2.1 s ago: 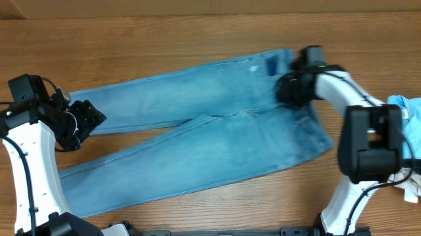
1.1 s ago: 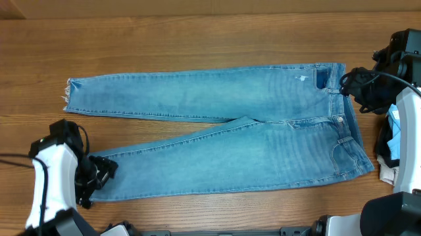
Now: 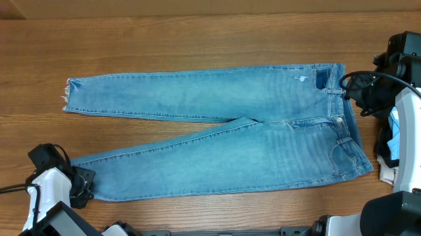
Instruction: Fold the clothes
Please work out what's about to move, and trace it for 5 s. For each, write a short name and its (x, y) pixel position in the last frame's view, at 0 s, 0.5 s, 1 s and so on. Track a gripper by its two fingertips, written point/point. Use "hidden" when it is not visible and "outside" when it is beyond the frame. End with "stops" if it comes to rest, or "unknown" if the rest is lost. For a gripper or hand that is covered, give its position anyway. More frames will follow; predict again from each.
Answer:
blue jeans: (220, 131) (218, 128) (218, 128) (221, 130) (209, 115) (212, 97) (224, 87) (222, 83) (222, 83) (222, 83) (219, 82)
robot's left gripper: (87, 193)/(87, 192) (74, 172)/(75, 170) (76, 174)/(76, 172) (77, 173)/(78, 172) (51, 115)/(51, 114) (67, 108)/(67, 107) (74, 94)/(74, 94) (71, 85)/(74, 81) (83, 102)/(85, 100) (58, 92)/(75, 87) (90, 85)/(91, 86)
robot's right gripper: (342, 95)/(362, 106) (354, 139)/(369, 157) (349, 165)/(356, 181) (365, 161)/(366, 162) (365, 136)/(366, 136) (359, 101)/(360, 102) (346, 68)/(347, 69) (332, 63)/(345, 72) (335, 66)/(353, 78) (333, 73)/(352, 84) (333, 73)/(352, 84)

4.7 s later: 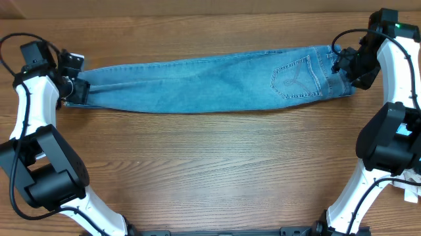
blue jeans: (222, 83) (216, 81) (211, 82) (205, 84) (199, 85) (202, 117) (202, 117) (202, 117) (201, 117) (196, 113) (182, 112)
robot's left gripper: (67, 90)/(87, 94) (77, 84)/(77, 84) (72, 78)/(77, 78) (105, 78)/(114, 76) (117, 95)/(126, 91) (121, 137)/(131, 133) (52, 113)/(70, 105) (70, 123)/(82, 108) (74, 113)/(74, 113) (46, 124)/(46, 124) (51, 141)/(66, 124)
robot's right gripper: (333, 73)/(352, 84) (333, 73)/(352, 84) (333, 74)/(352, 85) (293, 77)/(312, 82) (293, 97)/(313, 101) (301, 126)/(324, 130) (301, 126)/(324, 130) (300, 126)/(325, 130) (301, 126)/(324, 129) (307, 91)/(333, 96) (307, 92)/(333, 97)

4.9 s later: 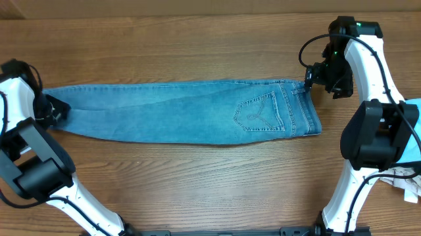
robot's left gripper: (49, 135)/(63, 118) (11, 134)/(40, 113) (33, 102)/(55, 113) (41, 121)/(41, 121) (38, 122)/(38, 122) (59, 122)/(59, 122) (35, 119)/(29, 81) outside/(4, 121) (18, 134)/(50, 126) (45, 125)/(48, 124) (55, 141)/(71, 116)

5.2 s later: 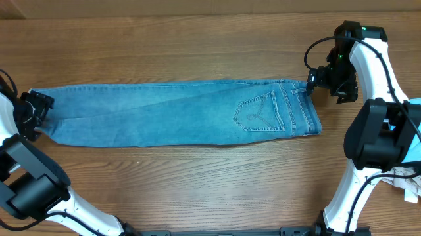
robot's left gripper: (41, 133)/(52, 109) (53, 125)/(53, 124) (21, 141)/(21, 141) (39, 140)/(46, 109) (20, 109)/(47, 104) (33, 112)/(58, 114) (33, 110)/(57, 113) (39, 110)/(53, 110) (35, 109)/(55, 109) (50, 108)/(50, 108) (31, 105)/(31, 105)
robot's right gripper: (308, 95)/(337, 102) (308, 95)/(337, 102) (308, 95)/(337, 102) (308, 96)/(337, 103) (308, 96)/(337, 103) (308, 96)/(337, 103) (308, 97)/(337, 104) (308, 97)/(337, 104) (308, 97)/(337, 104) (308, 97)/(337, 105) (305, 99)/(328, 105)

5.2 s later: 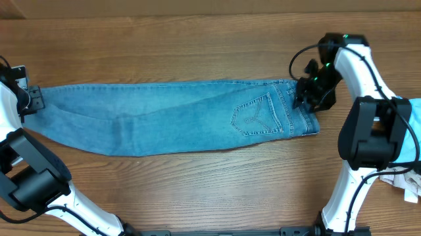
blue jeans: (176, 116) (177, 113) (178, 106) (176, 106) (174, 106) (173, 106) (173, 106) (173, 106) (173, 106) (172, 99) (172, 89)
robot's left gripper: (32, 108)/(32, 108) (12, 113)/(12, 113) (2, 99)/(2, 99) (23, 132)/(49, 111) (58, 129)/(80, 107) (65, 125)/(88, 103) stops
robot's right gripper: (294, 109)/(309, 112) (288, 115)/(303, 118) (286, 114)/(303, 118) (285, 91)/(308, 90) (180, 116)/(189, 91) (177, 108)/(183, 91) (190, 103)/(191, 101) (188, 104)/(194, 93) (185, 103)/(190, 93) (190, 101)/(190, 101) (217, 65)/(236, 54)

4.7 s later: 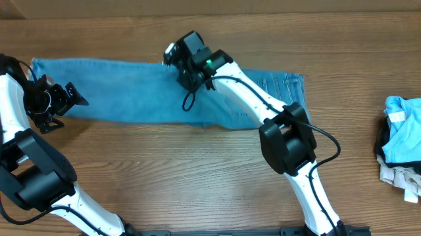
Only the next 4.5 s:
blue jeans: (172, 94) (172, 87) (199, 95) (205, 97) (200, 107) (194, 120) (188, 128) stops
robot's left gripper: (64, 124)/(87, 103) (62, 125)/(86, 104) (63, 127)/(87, 106) (67, 93)/(91, 78) (89, 60)/(116, 53) (103, 95)/(125, 92) (76, 141)/(101, 128) (46, 152)/(54, 127) (54, 158)/(59, 136) (56, 159)/(59, 143)
robot's right gripper: (188, 74)/(188, 74) (230, 78)/(249, 72) (274, 119)/(296, 119) (231, 69)/(257, 62) (254, 71)/(286, 63) (256, 80)/(288, 72) (279, 80)/(313, 75) stops

